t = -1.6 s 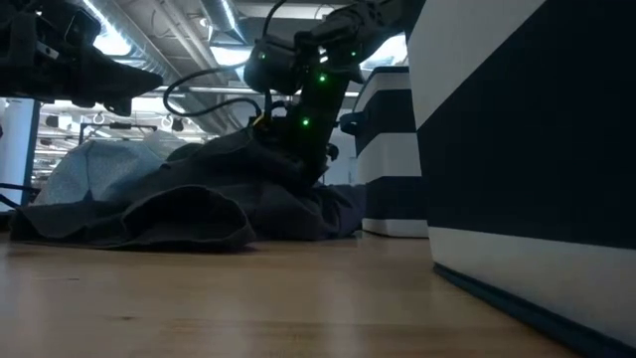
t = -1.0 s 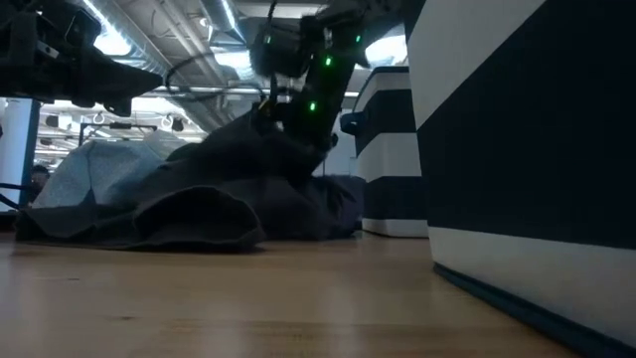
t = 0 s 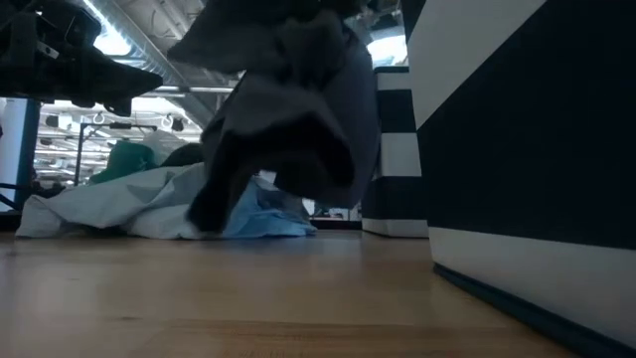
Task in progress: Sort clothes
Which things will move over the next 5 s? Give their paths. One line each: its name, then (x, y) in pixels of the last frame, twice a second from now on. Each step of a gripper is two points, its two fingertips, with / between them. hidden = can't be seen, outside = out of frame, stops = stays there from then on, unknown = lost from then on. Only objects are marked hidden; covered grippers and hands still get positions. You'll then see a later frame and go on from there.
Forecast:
dark grey garment: (283, 99) (315, 63) (347, 27) (380, 8) hidden hidden hidden hidden hidden hidden hidden
robot's left gripper: (161, 84)/(161, 84) (161, 84)/(161, 84) (161, 84)/(161, 84) (161, 84)/(161, 84) (161, 83)/(161, 83) (161, 79)/(161, 79) (162, 69)/(162, 69) (162, 60)/(162, 60) stops
robot's right gripper: (316, 30)/(317, 31) outside outside outside outside outside outside outside outside (624, 165)/(624, 164) outside

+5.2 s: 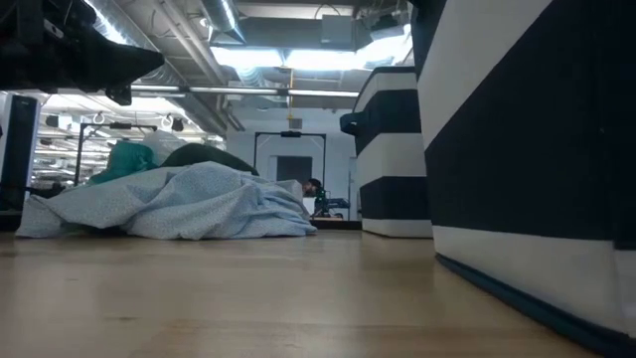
light blue patterned shirt: (175, 204) (175, 204) (175, 204) (175, 204) (175, 204) (173, 207) (167, 213) stops
robot's left gripper: (163, 62)/(163, 62) (165, 64)/(165, 64) (173, 65)/(165, 51) (200, 105)/(202, 100) (207, 159)/(212, 160) (199, 198)/(207, 201) (168, 236)/(162, 237) (163, 165)/(151, 158) (147, 155)/(143, 151) (142, 183)/(141, 178) (153, 196)/(153, 189)
robot's right gripper: outside outside outside outside (404, 30)/(411, 31) (382, 14)/(385, 21) (345, 13)/(347, 26) (276, 30)/(283, 41) (235, 64)/(247, 69) (224, 137)/(240, 147) (230, 207)/(242, 205)

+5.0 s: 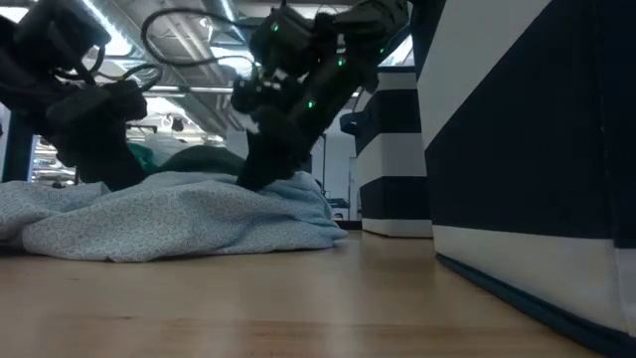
light blue patterned shirt: (169, 217) (171, 216) (173, 214) (186, 210) (218, 183) (260, 132) (294, 83) (324, 39) (353, 25) hidden hidden
robot's left gripper: (153, 196)/(153, 189) (153, 205)/(154, 195) (161, 194)/(167, 189) (161, 169)/(173, 167) stops
robot's right gripper: (230, 207)/(242, 205) (228, 247)/(241, 237) (243, 262)/(247, 258) (262, 236)/(262, 235) (267, 138)/(268, 138) (299, 37)/(300, 38) outside outside outside outside outside

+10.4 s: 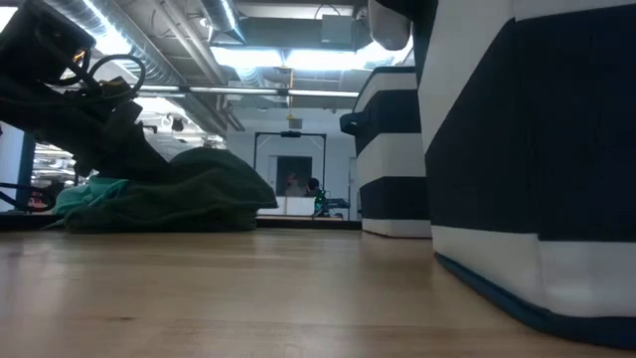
robot's right gripper: outside outside outside outside outside/(456, 1) (447, 18)/(448, 25) outside outside outside outside outside

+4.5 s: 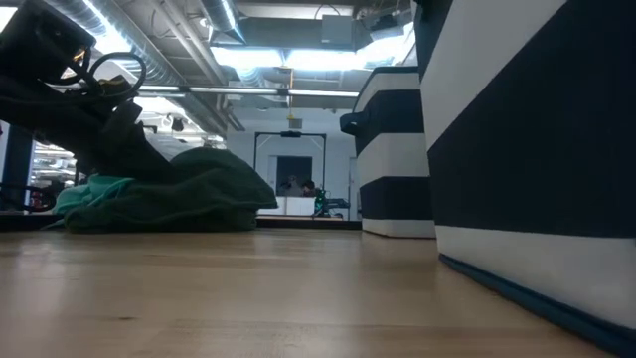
robot's left gripper: (164, 174)/(174, 170) (164, 173)/(174, 170) (164, 174)/(173, 170) (170, 162)/(180, 158) (159, 185)/(165, 184) (134, 210)/(136, 208) stops
robot's right gripper: outside outside outside outside (276, 2)/(288, 11) (231, 85)/(245, 88) (224, 125)/(238, 128) (216, 120)/(230, 122) (182, 100)/(198, 103) (205, 159)/(223, 158) (206, 185)/(223, 184)

